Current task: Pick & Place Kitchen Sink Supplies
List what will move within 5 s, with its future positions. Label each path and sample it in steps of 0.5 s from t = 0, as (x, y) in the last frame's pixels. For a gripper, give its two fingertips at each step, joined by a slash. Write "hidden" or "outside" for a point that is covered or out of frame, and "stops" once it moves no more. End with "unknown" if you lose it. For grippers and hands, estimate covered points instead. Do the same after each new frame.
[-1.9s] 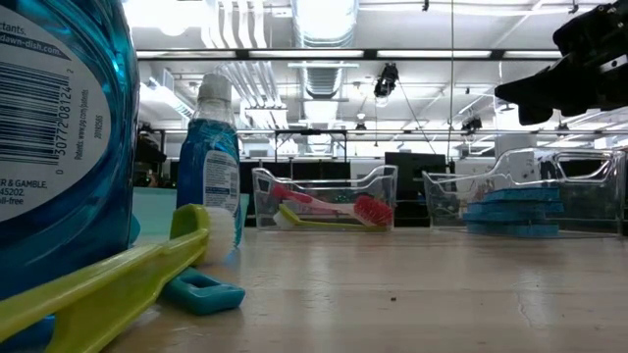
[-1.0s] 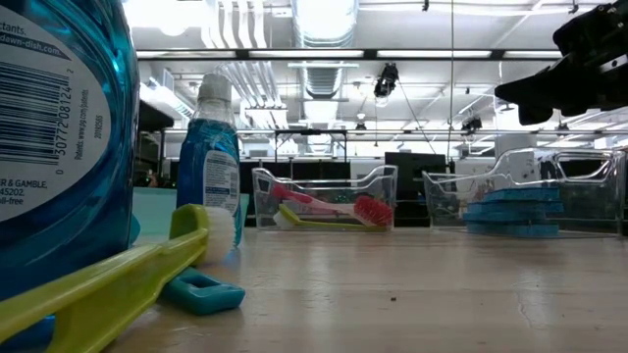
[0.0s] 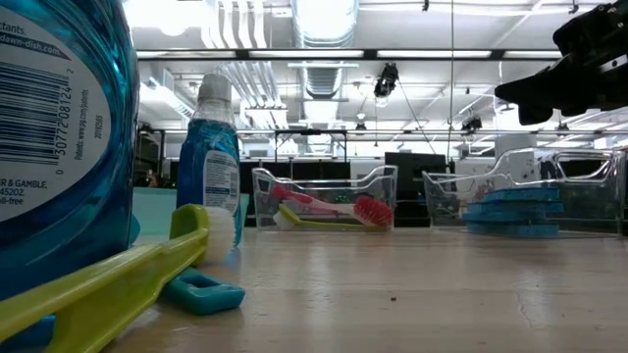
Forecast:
blue dish soap bottle: hidden hidden hidden hidden hidden hidden hidden (138, 124) (158, 123) (172, 139) (185, 169)
robot's left gripper: (117, 51)/(96, 10) (73, 68)/(43, 17) (64, 90)/(28, 45) (50, 112)/(15, 78) (49, 101)/(27, 77) (65, 102)/(50, 84) (81, 97)/(69, 84) (131, 78)/(130, 72) (149, 83)/(155, 79) (168, 101)/(176, 98) (177, 137)/(185, 135)

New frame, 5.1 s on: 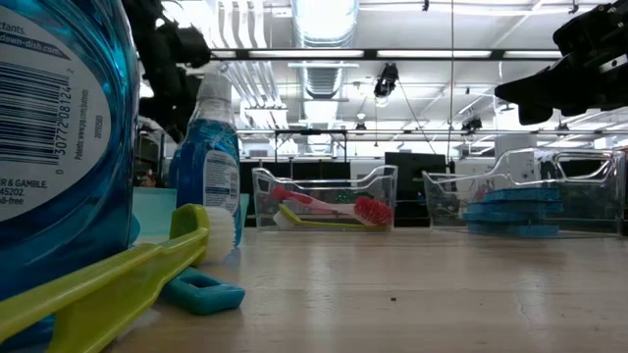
blue dish soap bottle: (187, 176) (186, 181) (184, 186) stops
robot's left gripper: (179, 143)/(187, 141) (179, 158)/(187, 157) (177, 162)/(186, 161) (175, 157)/(188, 156) (176, 123)/(189, 120) (199, 70)/(208, 51) (216, 46)/(229, 19) (232, 55)/(250, 26) (220, 80)/(239, 56) (216, 89)/(236, 63) (217, 111)/(237, 90)

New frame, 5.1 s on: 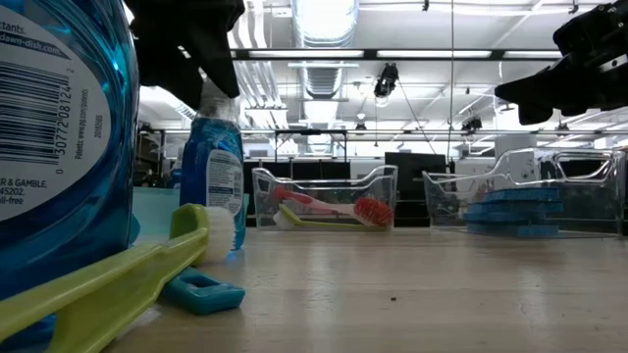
blue dish soap bottle: (213, 171) (217, 154) (222, 137) (219, 131) (211, 133) (202, 135) (203, 152) (209, 175) (207, 184) stops
robot's left gripper: (217, 109)/(237, 88) (222, 97)/(234, 84) (230, 76)/(240, 63) (225, 65)/(234, 58) (215, 69)/(224, 65) (199, 82)/(209, 79) (204, 114)/(215, 113) (207, 137)/(218, 136) (205, 146)/(216, 146) (203, 146)/(218, 146) (207, 132)/(226, 130)

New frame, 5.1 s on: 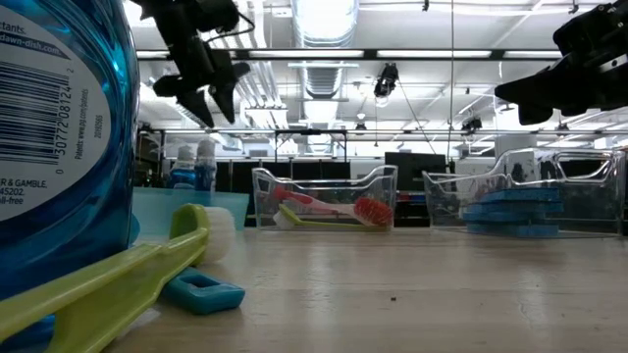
robot's left gripper: (209, 125)/(228, 121) (222, 79)/(235, 65) (221, 30)/outside outside outside outside outside outside outside outside outside

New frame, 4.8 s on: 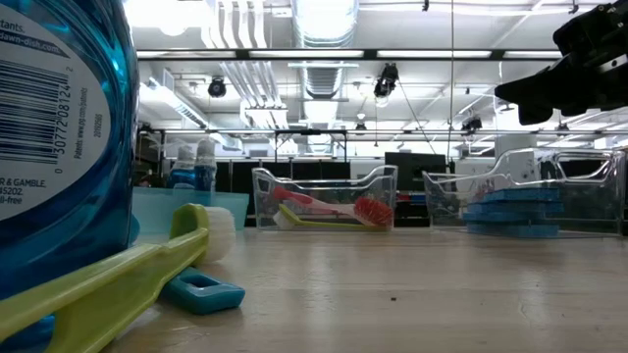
blue dish soap bottle: (47, 140) (52, 130) (96, 48) (153, 9) (170, 15) (167, 33) (167, 74) (152, 123) (149, 154) (141, 173) (138, 185)
robot's left gripper: outside outside outside outside outside outside (166, 34)/(175, 30) (159, 85)/(168, 86) (152, 116)/(162, 116) (139, 139)/(151, 138) (135, 154)/(147, 153)

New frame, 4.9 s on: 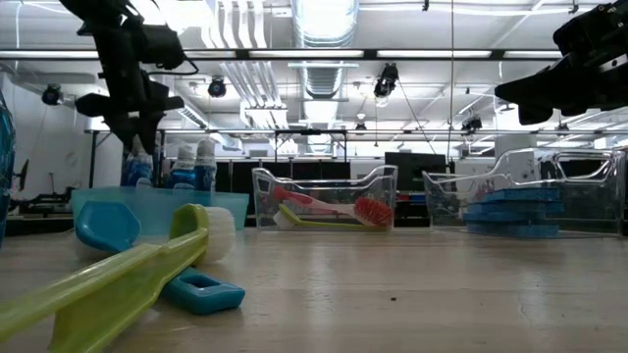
robot's left gripper: (133, 152)/(145, 152) (133, 158)/(146, 158) (131, 160)/(146, 159) (132, 152)/(148, 150) (137, 133)/(152, 130) (139, 119)/(159, 110) (147, 91)/(161, 69) (148, 63)/(155, 28) (178, 21)/outside (176, 7)/outside outside

